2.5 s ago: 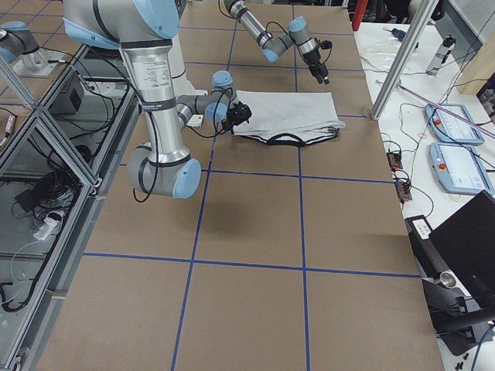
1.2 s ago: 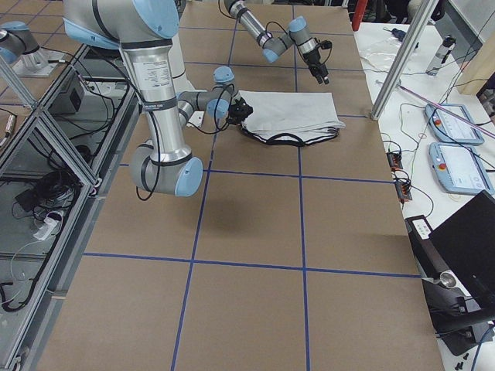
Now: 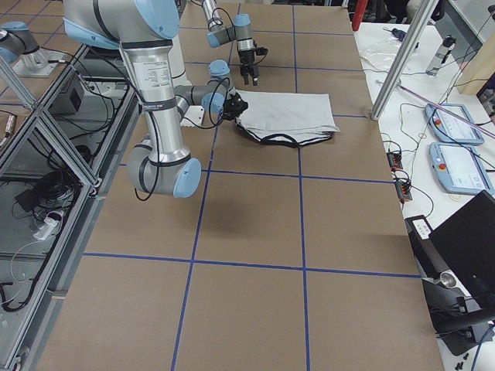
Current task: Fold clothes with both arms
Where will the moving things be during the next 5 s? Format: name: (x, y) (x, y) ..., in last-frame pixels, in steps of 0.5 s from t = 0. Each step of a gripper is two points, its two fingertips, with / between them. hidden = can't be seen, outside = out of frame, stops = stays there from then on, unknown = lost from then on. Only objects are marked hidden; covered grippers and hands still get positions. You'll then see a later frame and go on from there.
grey shirt with black trim: (286, 117) (286, 117) (286, 117) (280, 116) (274, 114) (270, 113) (276, 114) (282, 114) (285, 115) stops
robot's left gripper: (243, 86)/(251, 88) (233, 91)/(240, 93) (235, 94)/(237, 94) (235, 88)/(235, 88) (226, 76)/(226, 76) (238, 66)/(238, 66) (271, 70)/(272, 70) (290, 80)/(291, 80) (307, 80)/(310, 81) (312, 71)/(319, 72) (310, 55)/(309, 60)
robot's right gripper: (238, 122)/(236, 123) (238, 122)/(236, 123) (238, 121)/(236, 122) (237, 121)/(235, 122) (223, 116)/(221, 117) (238, 106)/(236, 107) (273, 106)/(271, 107) (289, 113)/(288, 114) (312, 119)/(304, 127) (331, 131)/(321, 145) (332, 159)/(329, 176)

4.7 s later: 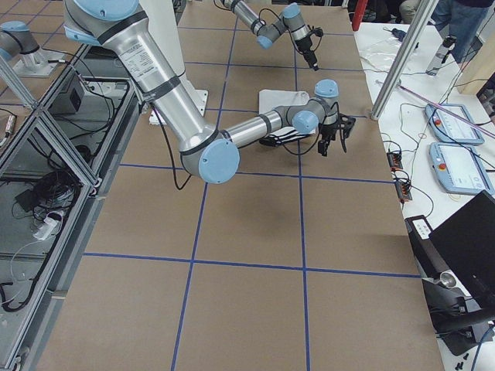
robot's left gripper: (312, 68)/(317, 71) (307, 45)/(305, 51) (303, 13)/(297, 19) outside/(290, 3) outside/(285, 1) outside/(282, 0) outside/(277, 2) stops
robot's right gripper: (332, 139)/(324, 154) (332, 171)/(332, 189) (325, 206)/(329, 228) (311, 222)/(314, 246) (303, 225)/(305, 249) (291, 209)/(291, 233) (283, 210)/(282, 234) (282, 209)/(280, 234) (282, 204)/(281, 228) stops

